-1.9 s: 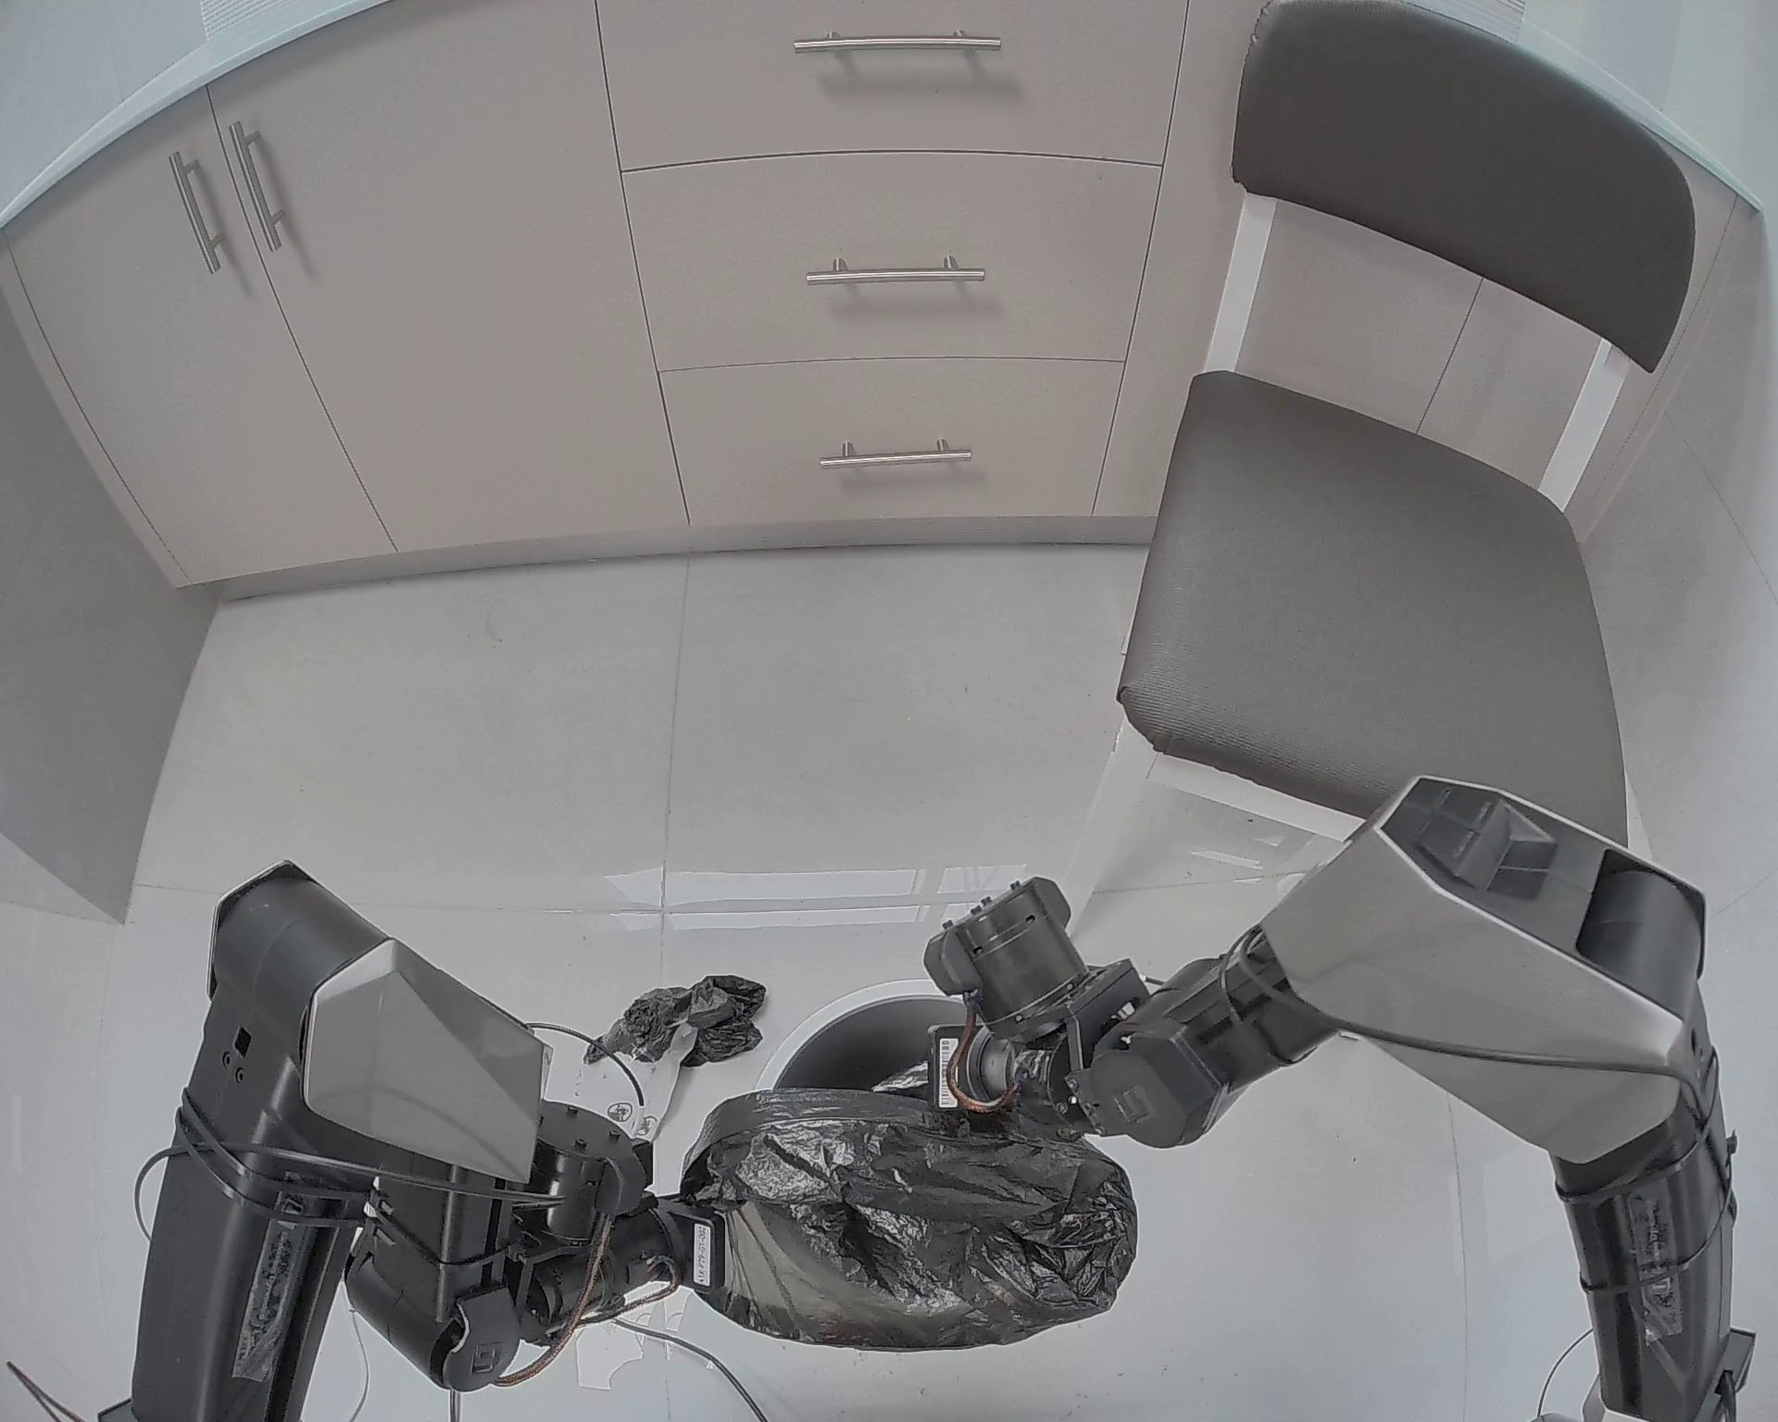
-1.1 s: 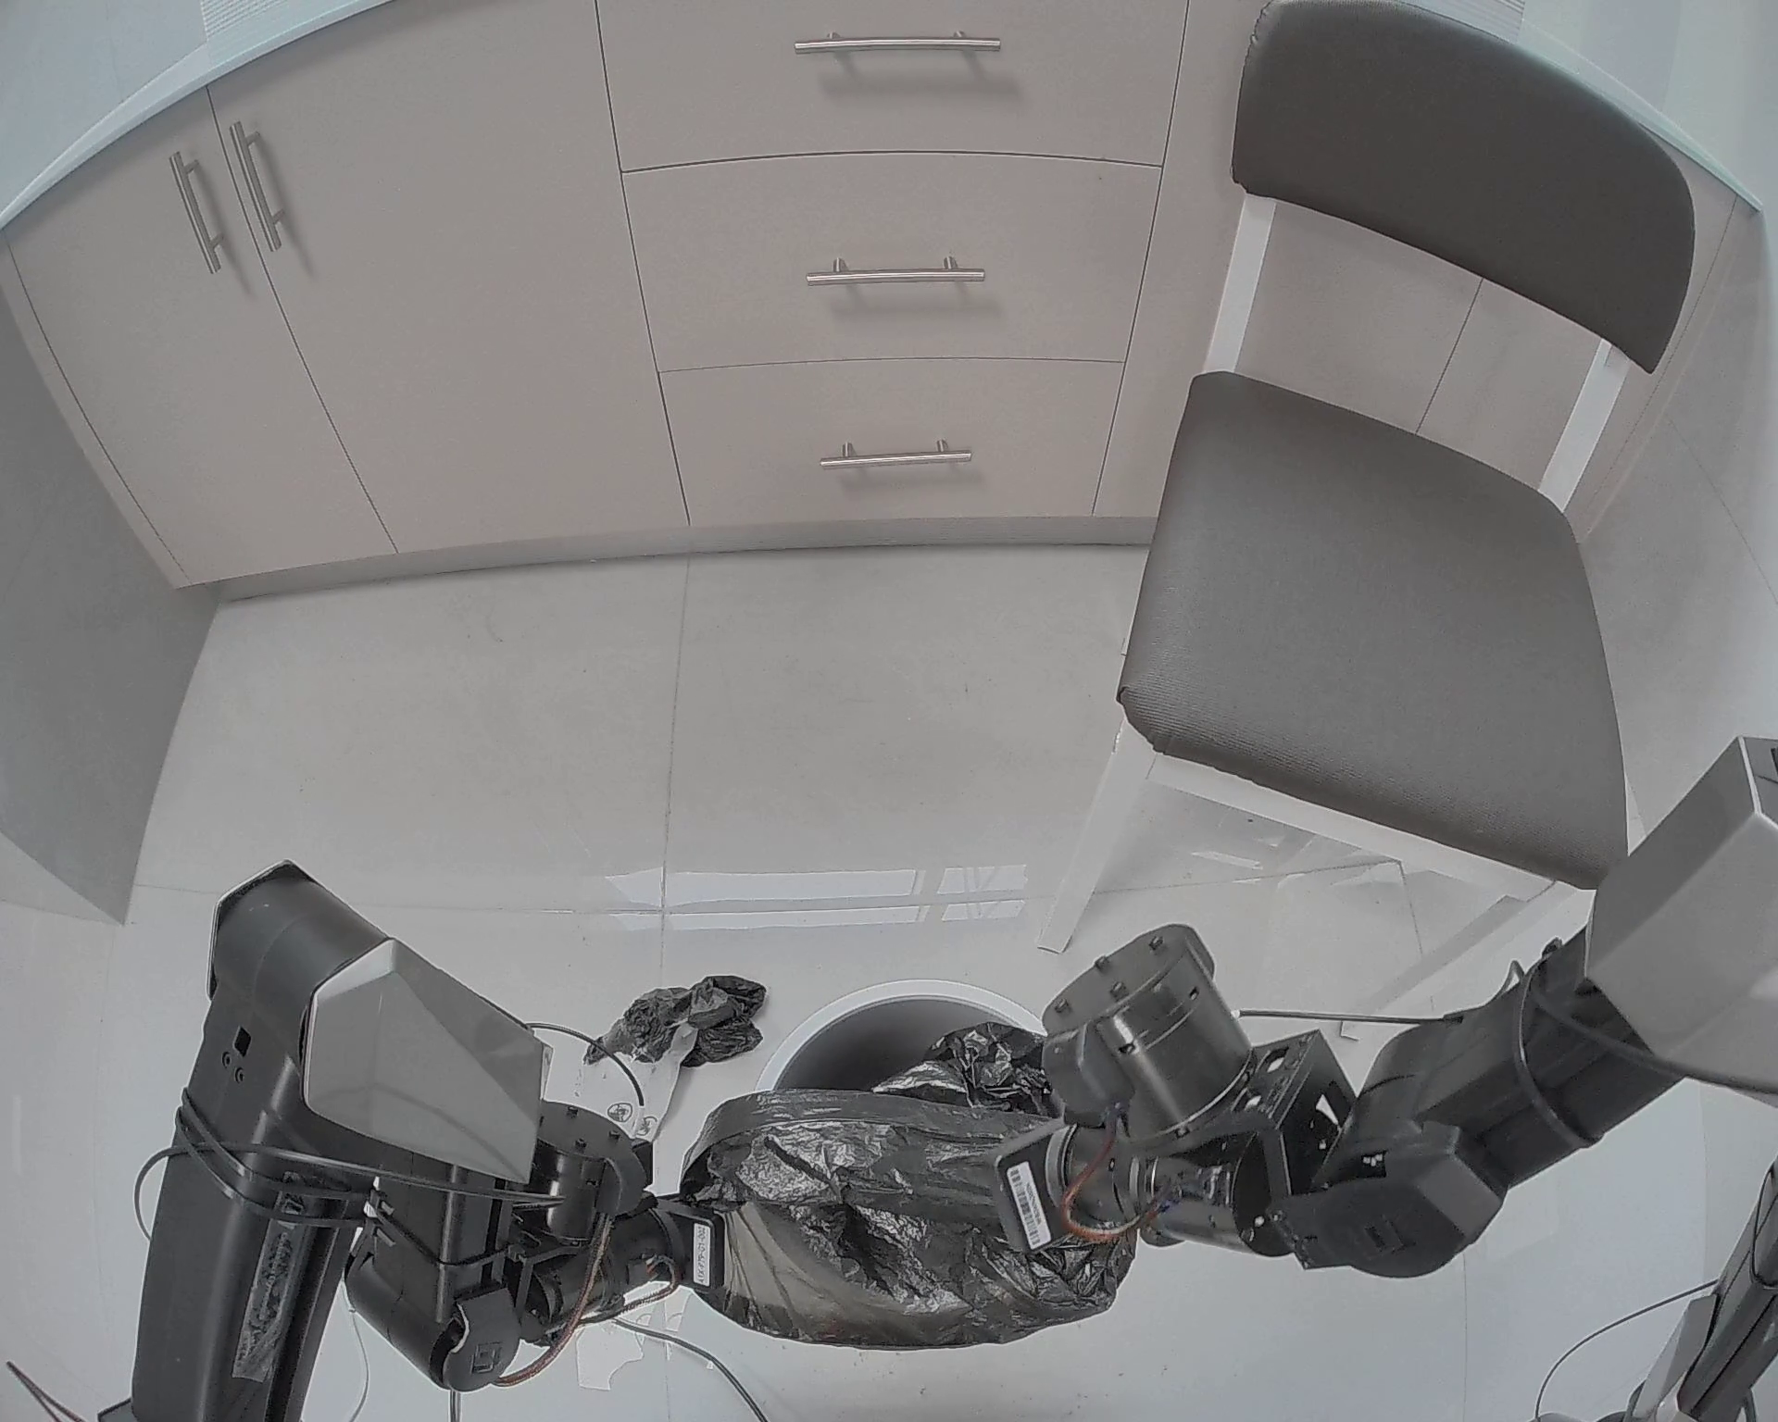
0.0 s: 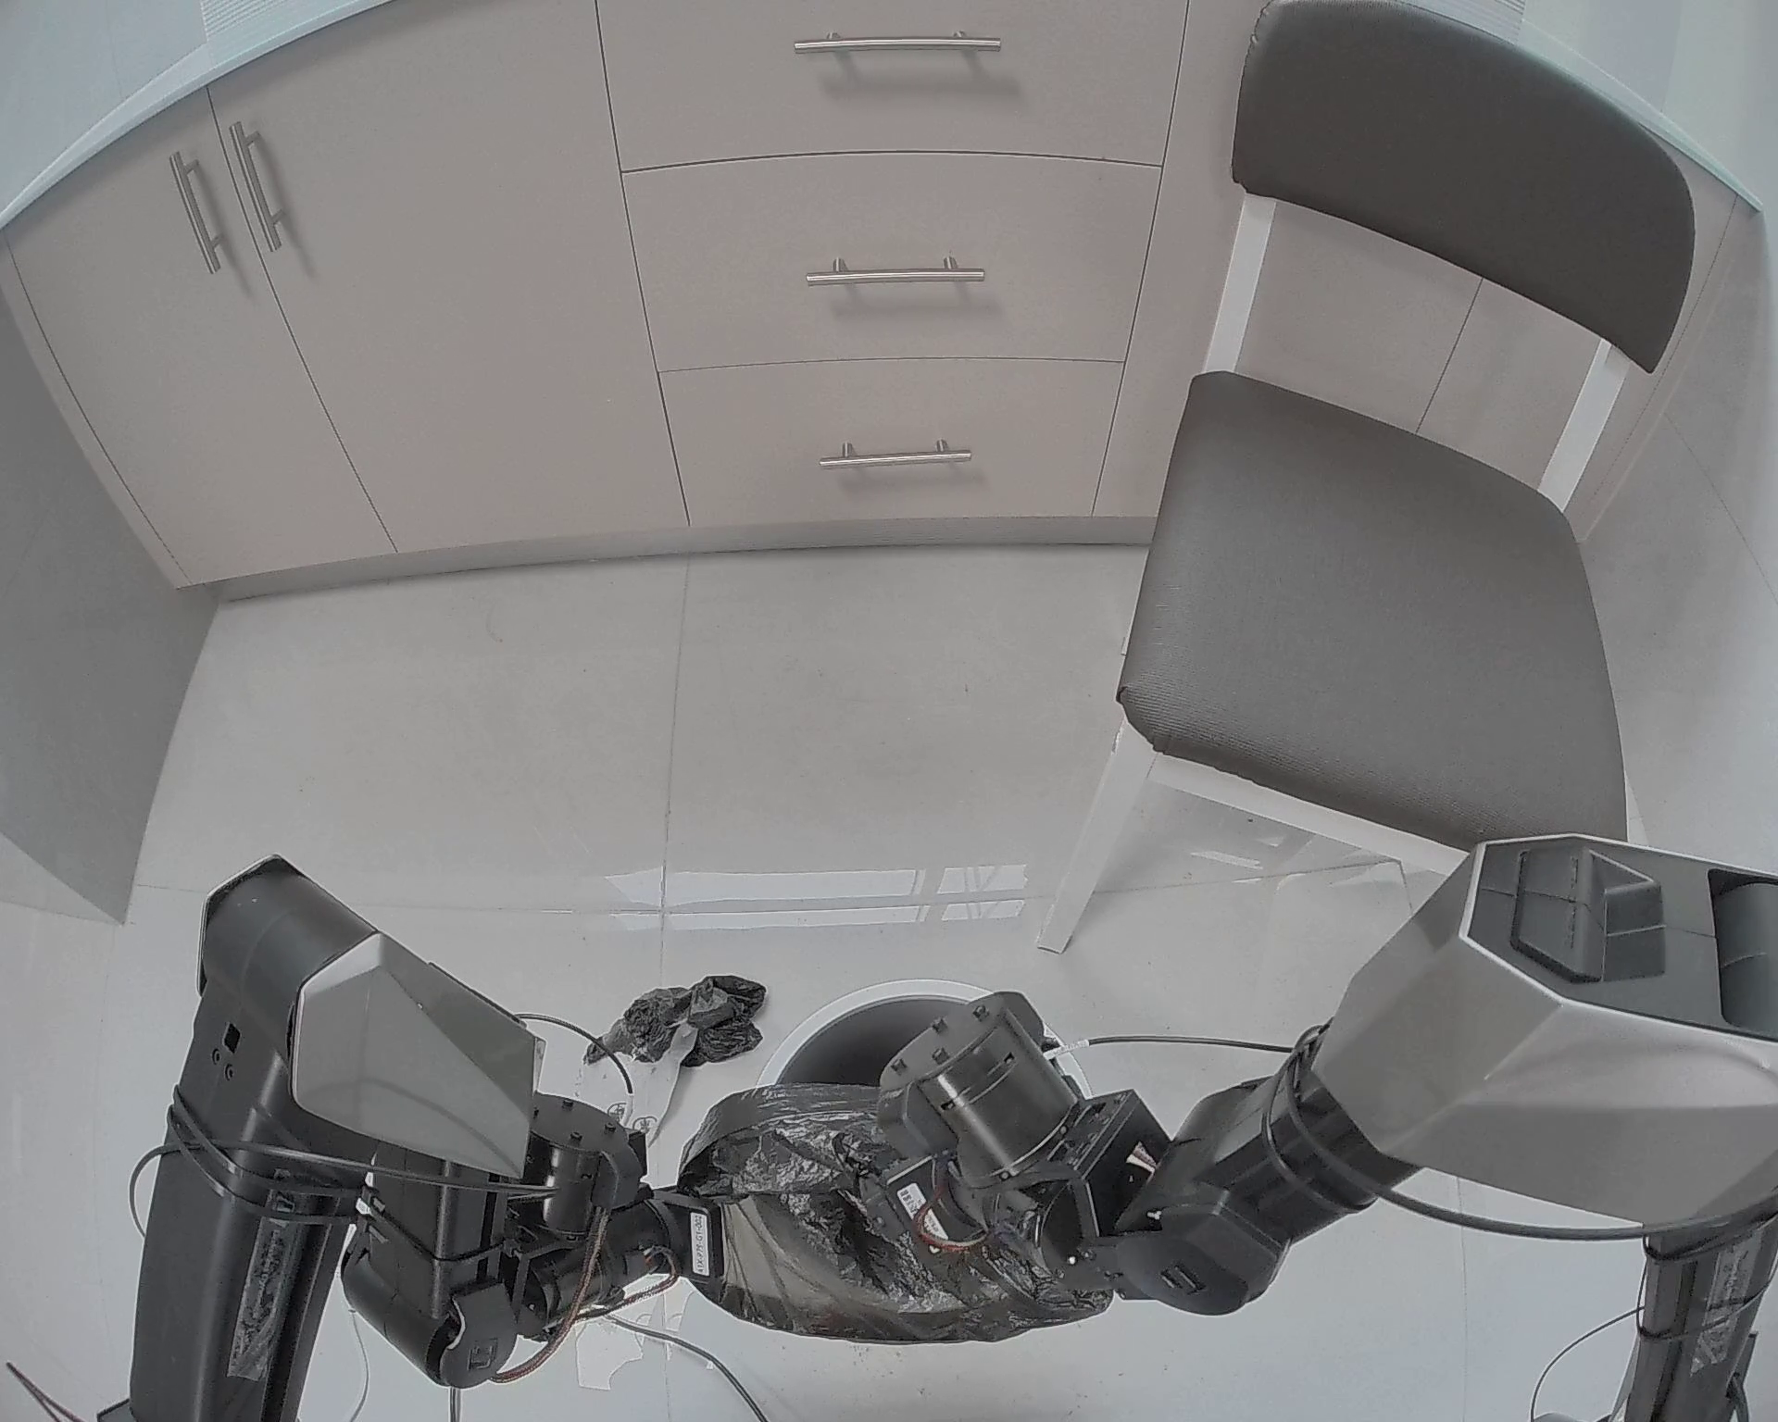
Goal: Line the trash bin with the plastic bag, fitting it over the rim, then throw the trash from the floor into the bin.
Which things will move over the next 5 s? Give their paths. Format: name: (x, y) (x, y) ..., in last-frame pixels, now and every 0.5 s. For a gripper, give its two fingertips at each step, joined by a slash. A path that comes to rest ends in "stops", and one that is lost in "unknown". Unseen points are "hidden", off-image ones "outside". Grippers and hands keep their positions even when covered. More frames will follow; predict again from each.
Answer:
black plastic bin liner: (903, 1197) (906, 1197) (906, 1185) (911, 1177) (914, 1172) (914, 1167) (914, 1163) (914, 1160) (914, 1158) (920, 1155) (931, 1130)
robot's left gripper: (703, 1197)/(709, 1198) (705, 1193)/(710, 1194) (700, 1168)/(706, 1169) (654, 1145)/(765, 1163) (629, 1086)/(758, 1098) (629, 1033)/(757, 1039) (631, 1036)/(758, 1042) (618, 1029)/(742, 1034) (618, 1010)/(740, 1016) (631, 1024)/(753, 1032) (635, 1026)/(756, 1034)
robot's right gripper: (873, 1172)/(1009, 1091) (896, 1105)/(1029, 1038) (914, 1047)/(1047, 990) (920, 1035)/(1053, 981) (917, 1012)/(1053, 962) (919, 1006)/(1055, 957) (917, 1020)/(1053, 967) (918, 1020)/(1053, 969) (916, 1023)/(1049, 972) (949, 994)/(1077, 951) (960, 980)/(1086, 942)

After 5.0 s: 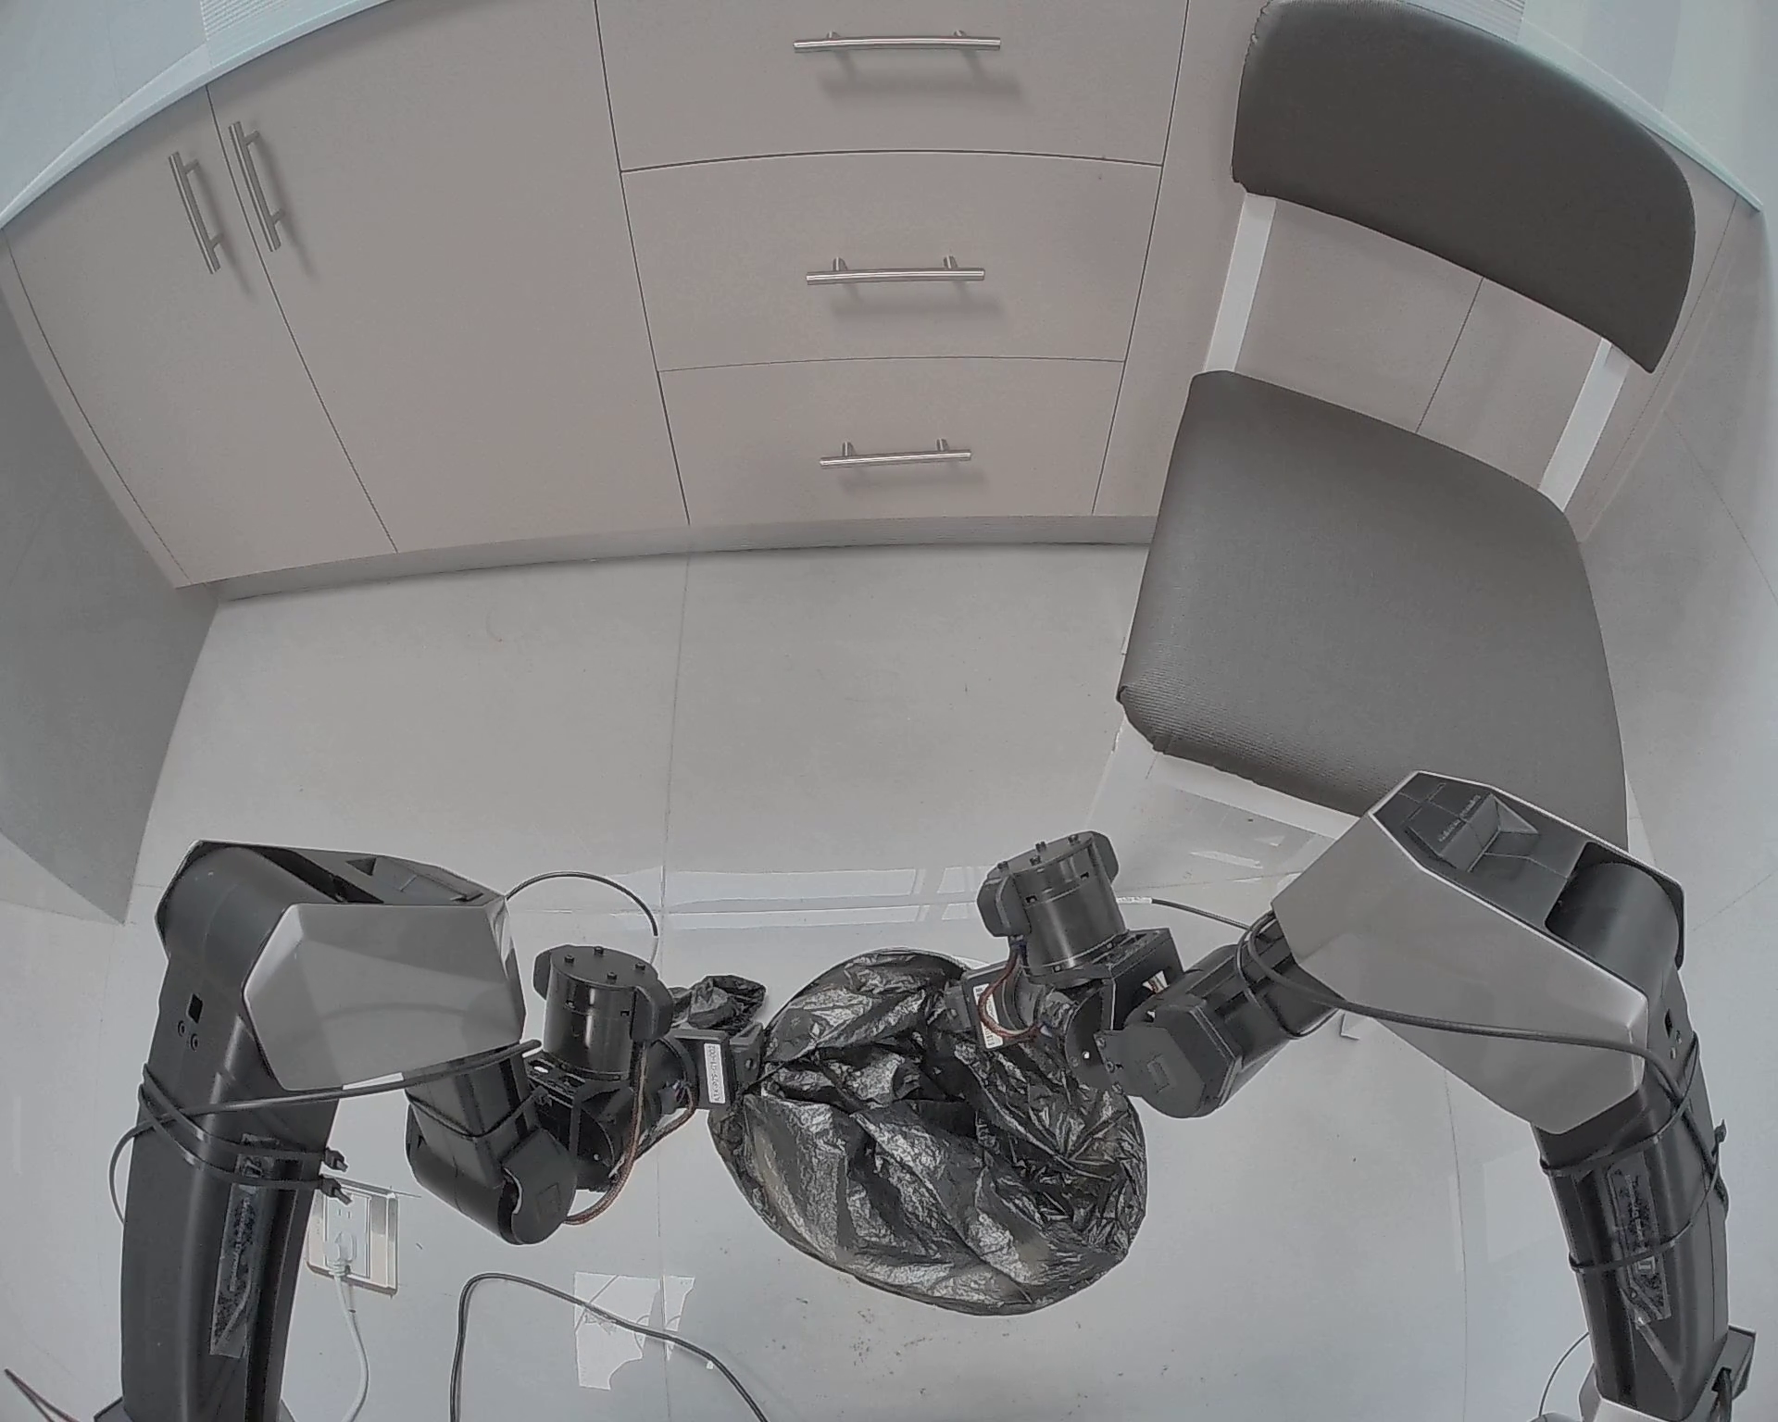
black plastic bin liner: (931, 1130) (935, 1134) (940, 1133) (938, 1159) (936, 1178) stops
round trash bin: (931, 1122) (935, 1124) (940, 1123) (938, 1150) (936, 1169) stops
robot's left gripper: (635, 1026)/(756, 1034) (636, 1026)/(757, 1033) (636, 1026)/(757, 1032) (636, 1026)/(757, 1032) (634, 1030)/(756, 1038) (644, 1043)/(776, 1053) (705, 1084)/(840, 1104) (720, 1119)/(848, 1150) (693, 1149)/(819, 1182) stops
robot's right gripper: (960, 980)/(1086, 942) (966, 973)/(1096, 933) (969, 949)/(1097, 914) (982, 971)/(1104, 936) (1017, 958)/(1137, 928) (1019, 970)/(1149, 932) (1007, 1052)/(1137, 1005) (1010, 1078)/(1137, 1031) (1012, 1077)/(1140, 1030) (960, 1099)/(1091, 1043) (970, 1073)/(1096, 1022)

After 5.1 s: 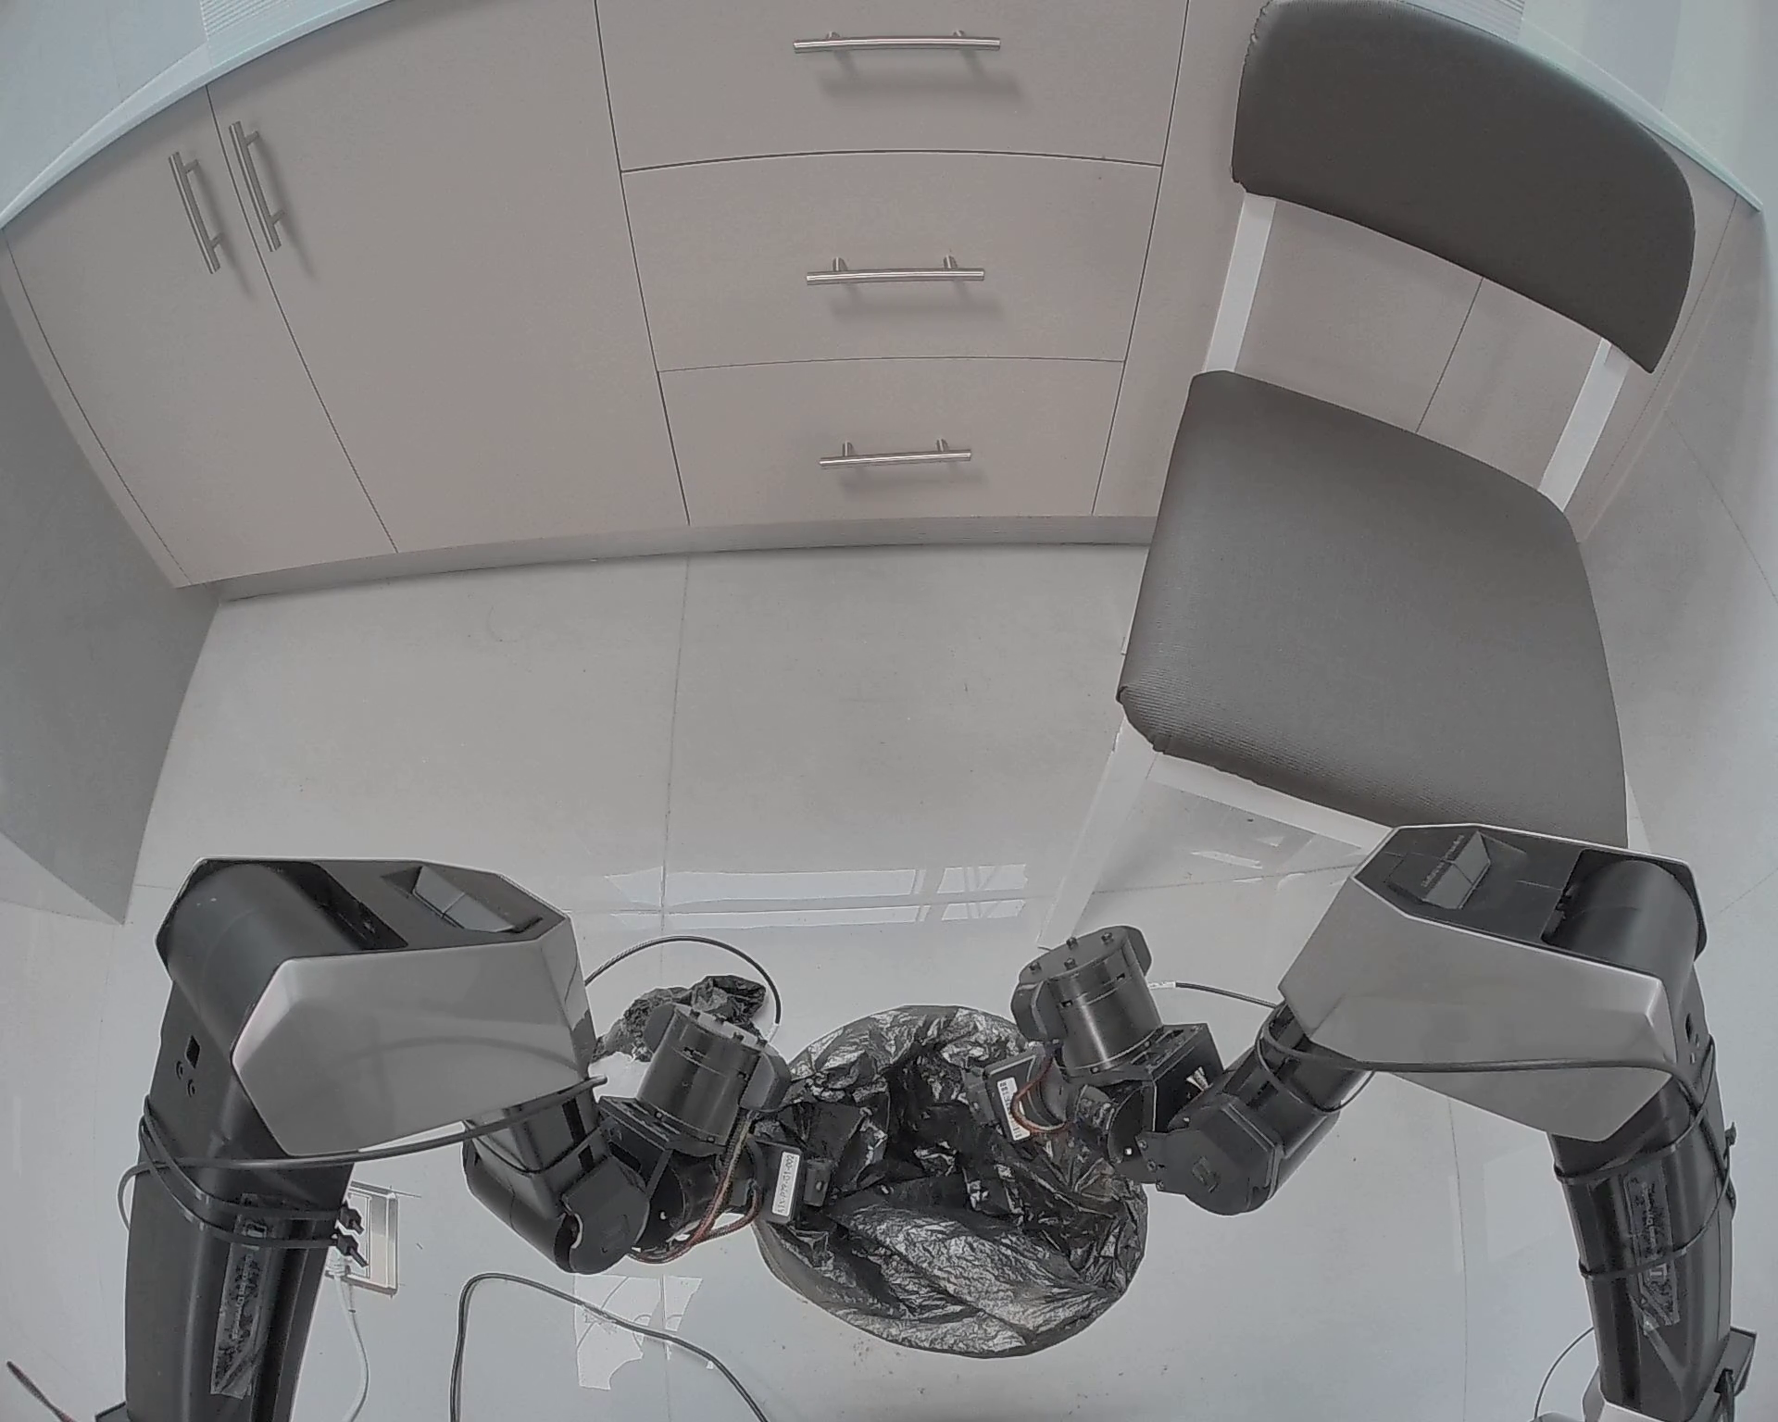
robot's left gripper: (695, 1140)/(822, 1170) (696, 1138)/(822, 1168) (697, 1137)/(824, 1167) (697, 1140)/(826, 1168) (658, 1066)/(801, 1092) (574, 948)/(721, 956) (453, 813)/(581, 807) (490, 777)/(604, 775) (591, 819)/(700, 825) (648, 863)/(754, 877) (656, 942)/(756, 963)
robot's right gripper: (974, 1069)/(1099, 1020) (998, 1021)/(1122, 981) (985, 1070)/(1110, 1020) (991, 1057)/(1132, 996) (995, 901)/(1151, 875) (1188, 634)/(1308, 677) (1265, 575)/(1370, 637) (1273, 575)/(1376, 638) (1255, 614)/(1358, 670) stops

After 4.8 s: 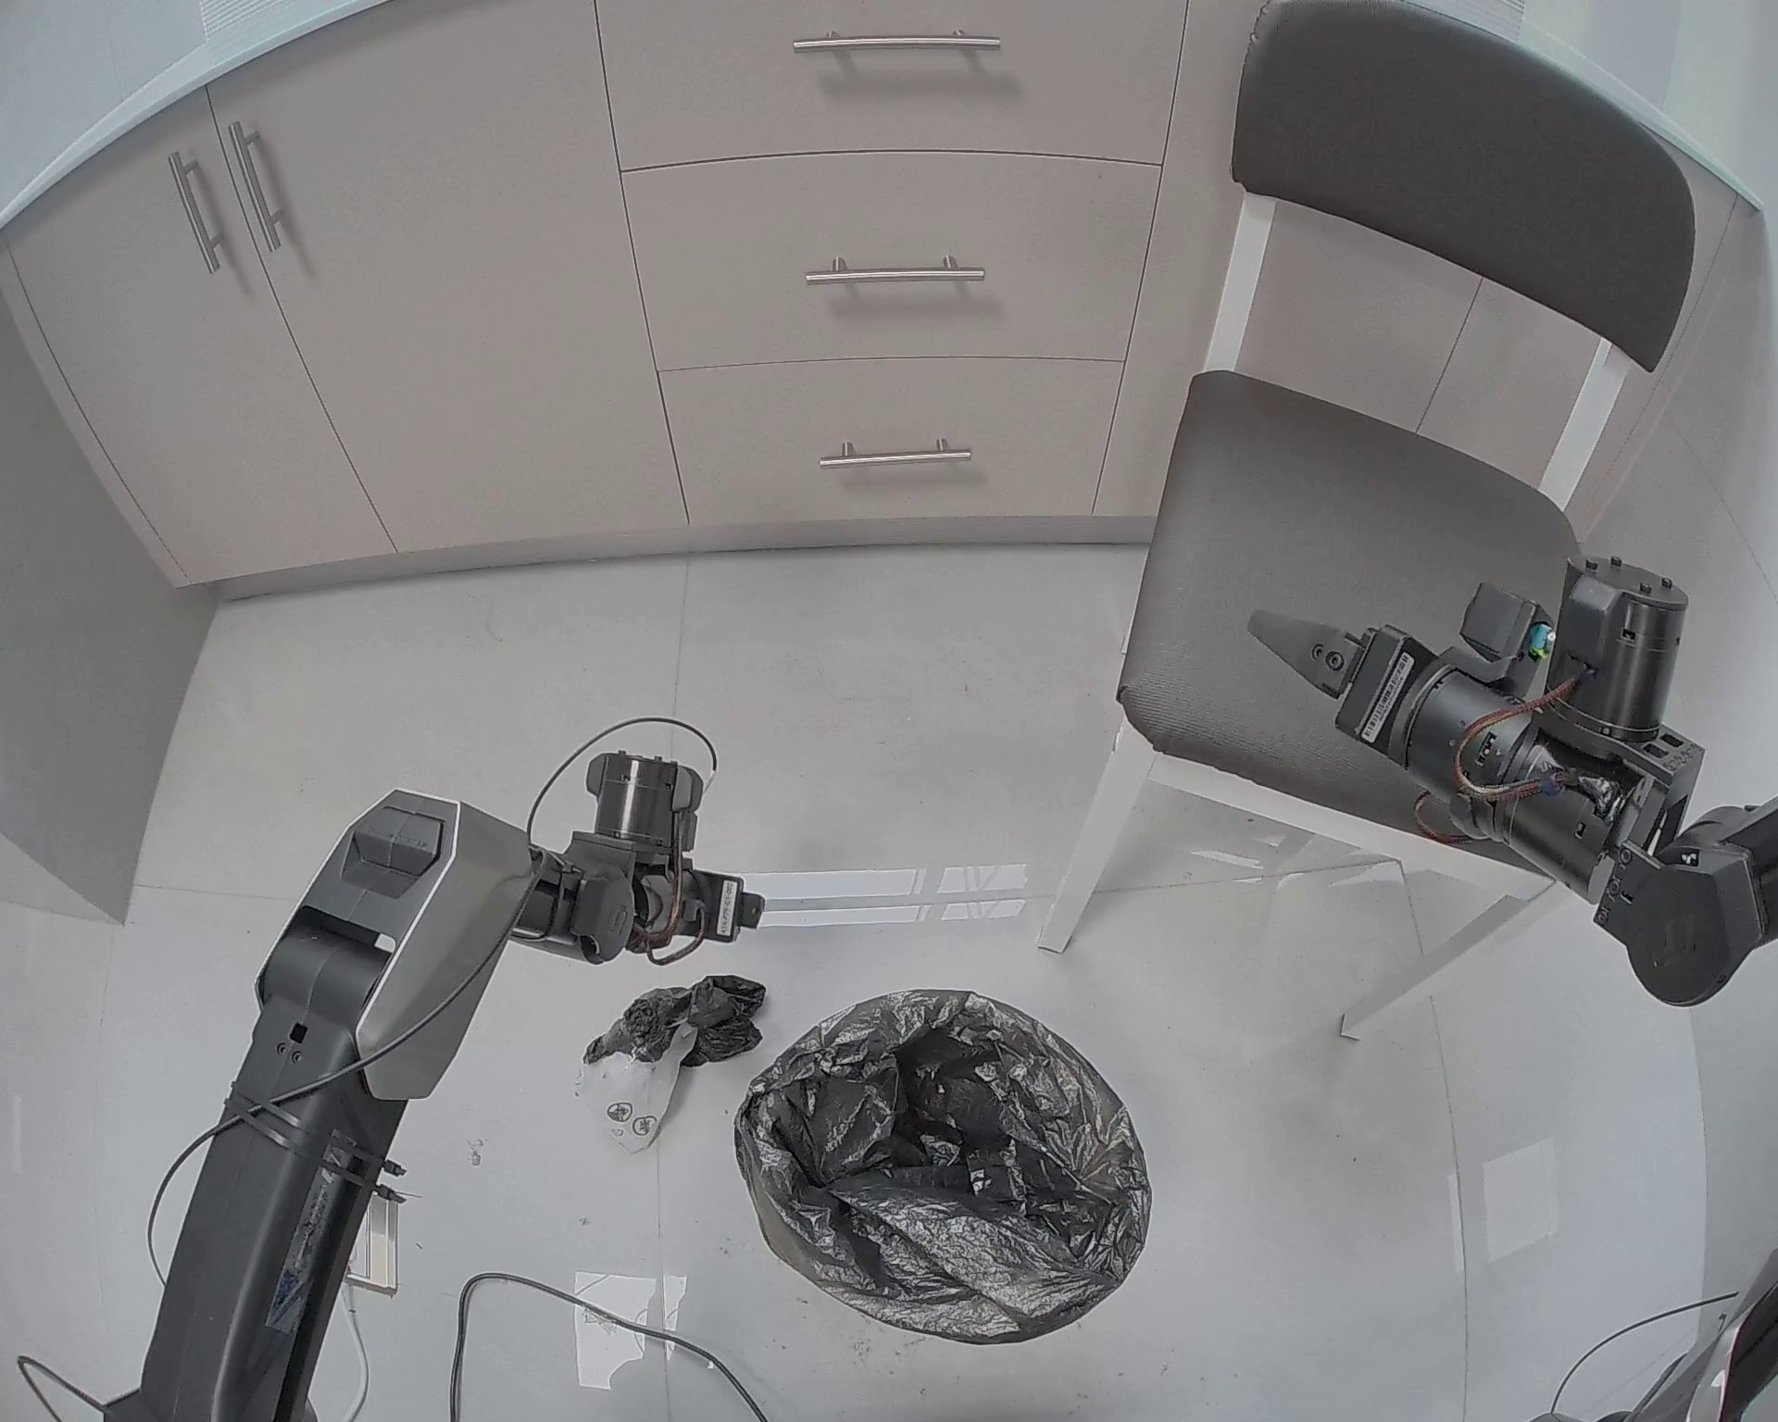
crumpled black and white plastic trash: (664, 1050) (664, 1055) (655, 1088) (649, 1108) (644, 1107) (636, 1091) (627, 1054) (641, 1014) (639, 967) (686, 947) (768, 964)
robot's left gripper: (656, 891)/(759, 910) (651, 1006)/(750, 1029) (648, 1043)/(745, 1068) (639, 1055)/(737, 1082) (684, 1072)/(698, 1075) (684, 1064)/(689, 1066) (661, 1012)/(667, 1013) (649, 924)/(656, 925) (650, 871)/(657, 871) (704, 832)/(711, 833) (786, 834)/(794, 835)

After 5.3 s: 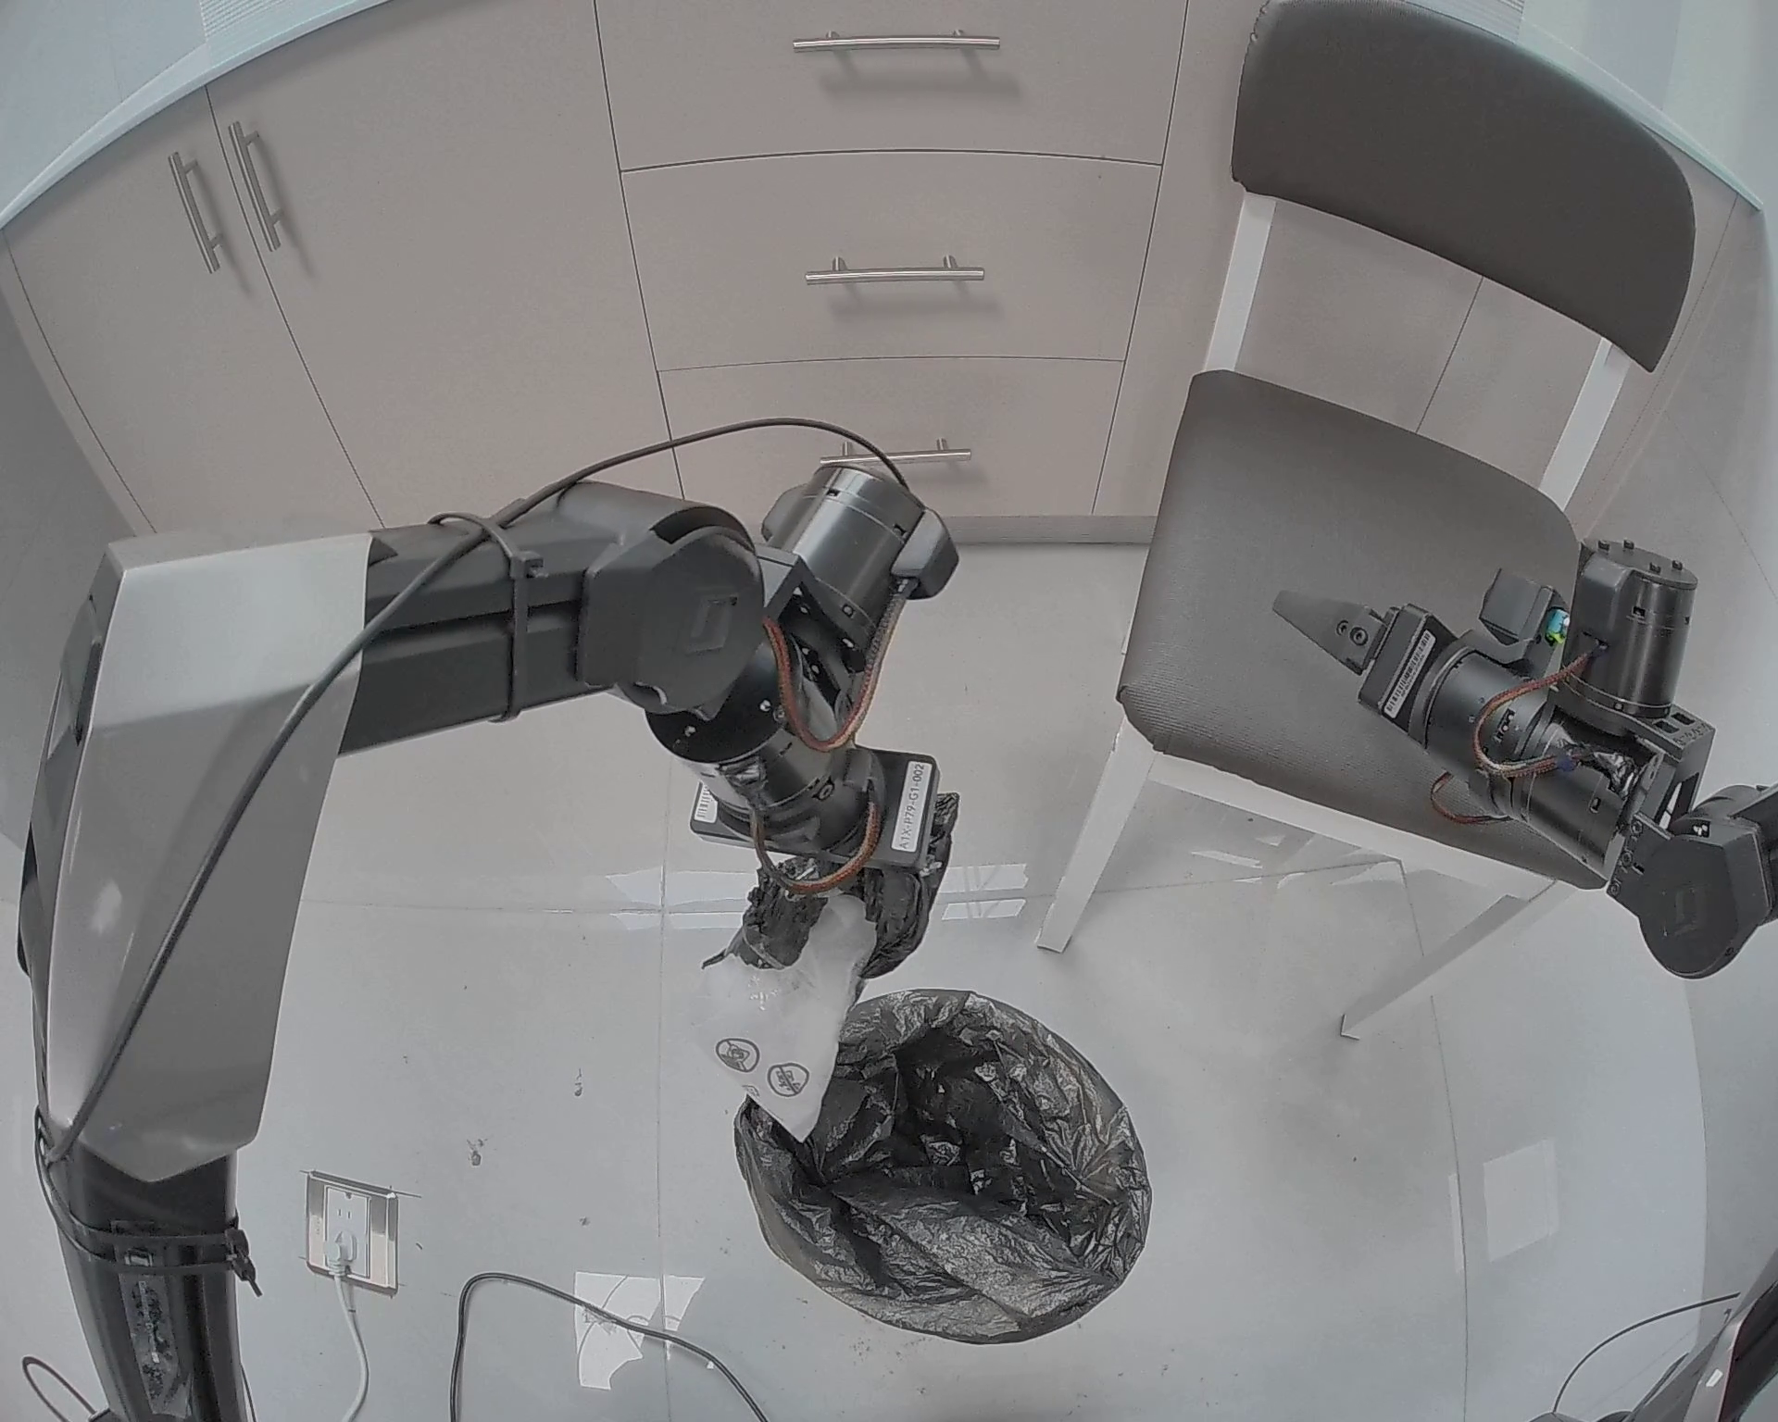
crumpled black and white plastic trash: (817, 975) (889, 994) (944, 1030) (951, 1065) (953, 1094) (931, 1130) stops
robot's left gripper: (851, 851)/(860, 852) (942, 883)/(951, 885) (1002, 919)/(1011, 921) (1017, 966)/(1025, 967) (1018, 993)/(1027, 995) (946, 989)/(1116, 1017) (943, 962)/(1121, 982) (801, 668)/(1028, 650) (197, 399)/(378, 238) outside outside
robot's right gripper: (1284, 599)/(1378, 666) (1284, 601)/(1378, 668) (1283, 603)/(1377, 669) (1280, 606)/(1374, 672) (1280, 606)/(1373, 672) (1279, 607)/(1373, 673) (1277, 613)/(1370, 676) (1253, 628)/(1348, 689) (1223, 663)/(1285, 695) (1055, 765)/(1061, 766) (916, 725)/(924, 726)

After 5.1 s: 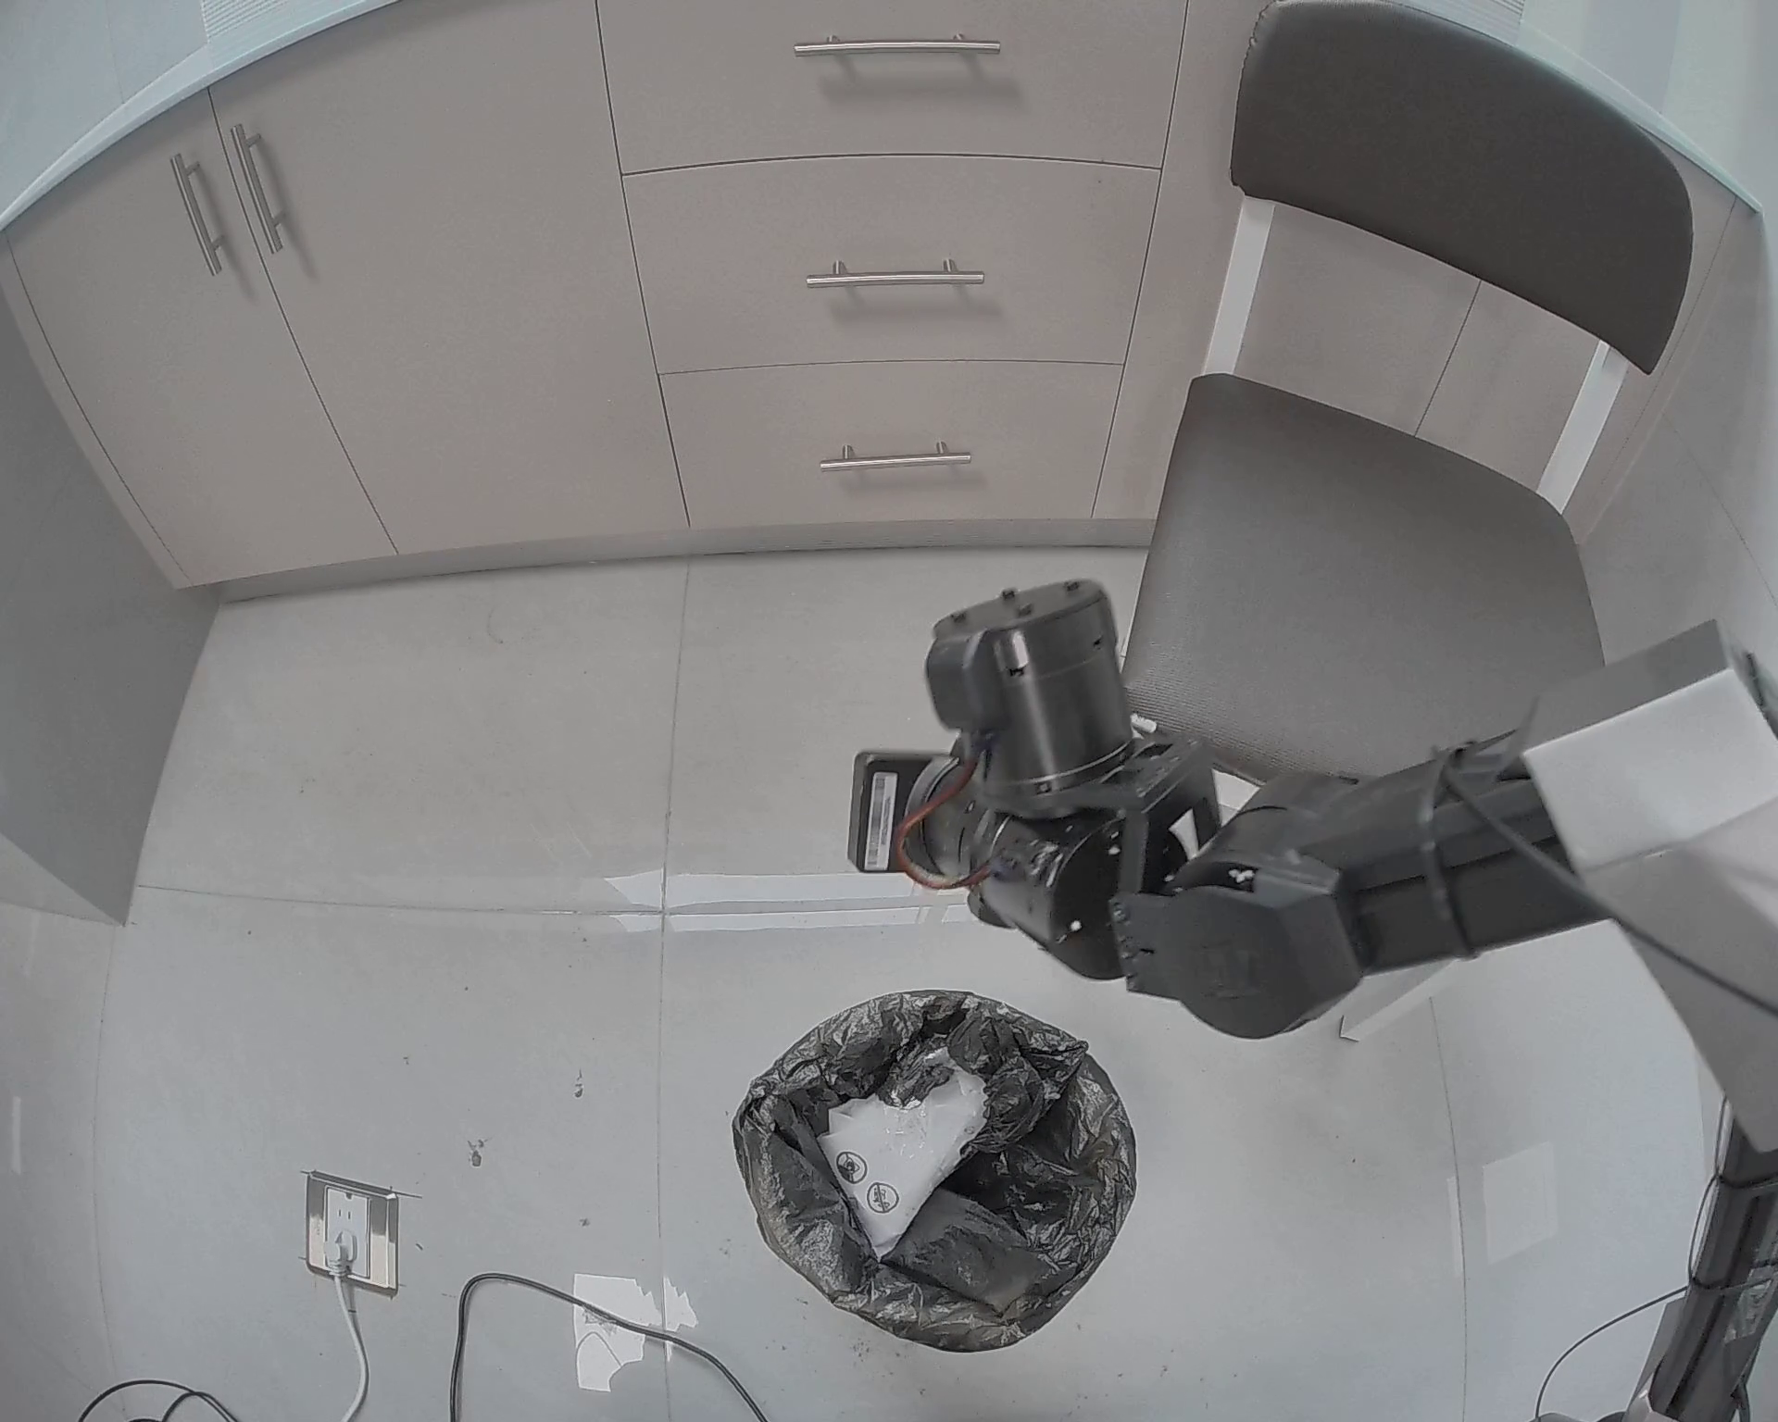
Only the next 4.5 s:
robot's right gripper: (906, 771)/(913, 771) (911, 941)/(917, 940) (949, 1044)/(955, 1044) (937, 1079)/(943, 1078) (913, 1094)/(918, 1093) (894, 971)/(900, 970) (950, 1008)/(957, 1005) (983, 1149)/(988, 1146) (922, 1103)/(927, 1101) (920, 1109)/(926, 1107)

